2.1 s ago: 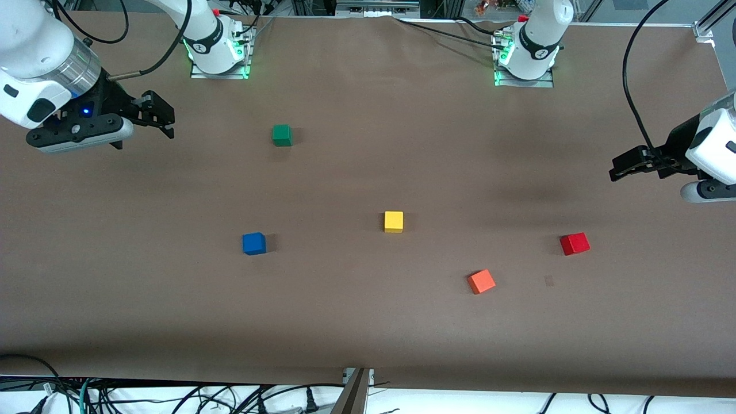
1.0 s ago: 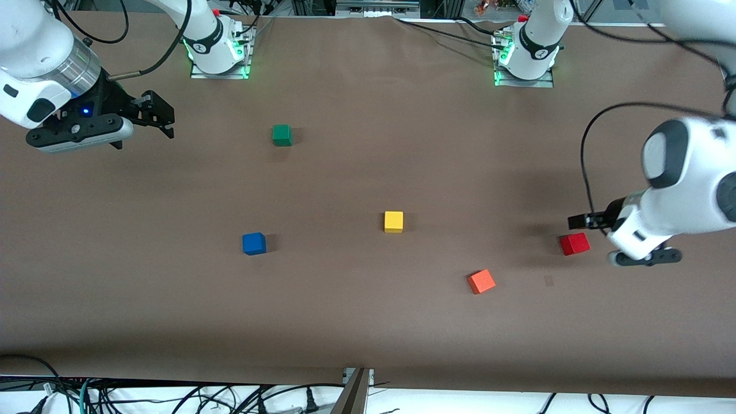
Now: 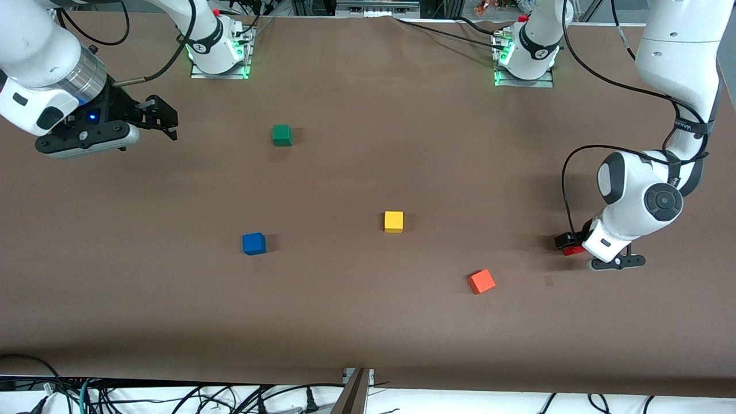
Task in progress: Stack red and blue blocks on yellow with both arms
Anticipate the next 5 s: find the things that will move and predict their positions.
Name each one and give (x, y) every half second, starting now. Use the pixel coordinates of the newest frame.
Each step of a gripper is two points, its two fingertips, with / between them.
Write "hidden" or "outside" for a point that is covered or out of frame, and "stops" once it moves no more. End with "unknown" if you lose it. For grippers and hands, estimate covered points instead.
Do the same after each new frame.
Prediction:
red block: (575, 244) (575, 244) (575, 244) (518, 231) (449, 216) (404, 208) (398, 211) (396, 214) stops
robot's left gripper: (559, 247)/(590, 244) (564, 248)/(595, 245) (568, 249)/(586, 247) (533, 257)/(551, 257) (431, 224)/(451, 224) (383, 209)/(402, 209) (381, 210)/(400, 211) (382, 212)/(401, 212) (383, 215)/(402, 215) (385, 219)/(404, 220) (382, 220)/(408, 221)
robot's right gripper: (126, 147)/(173, 138) (127, 148)/(174, 139) (127, 148)/(174, 139) (128, 148)/(174, 139) (130, 152)/(177, 142) (159, 178)/(202, 168) (195, 207)/(232, 198) (223, 233)/(256, 225) (236, 249)/(266, 243) (245, 248)/(263, 244) (244, 244)/(262, 240)

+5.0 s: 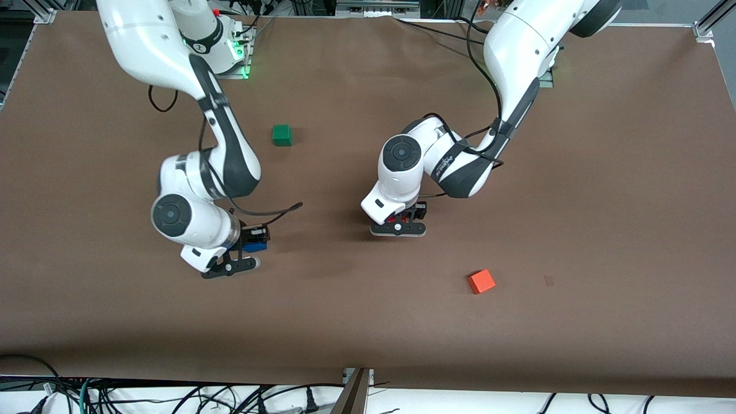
blue block: (255, 240) (303, 219) (351, 198) (386, 182) hidden hidden hidden hidden (397, 204) stops
robot's left gripper: (382, 220)/(407, 220) (443, 243)/(481, 236) (604, 207)/(650, 204) (616, 174)/(661, 171) stops
robot's right gripper: (244, 244)/(263, 240) (241, 228)/(261, 223) (310, 206)/(330, 204) (380, 185)/(400, 185) (384, 205)/(403, 204) (386, 208)/(405, 207) (387, 208)/(408, 207) (383, 210)/(411, 209) (359, 205)/(395, 205) (254, 192)/(296, 182) (173, 146)/(218, 140)

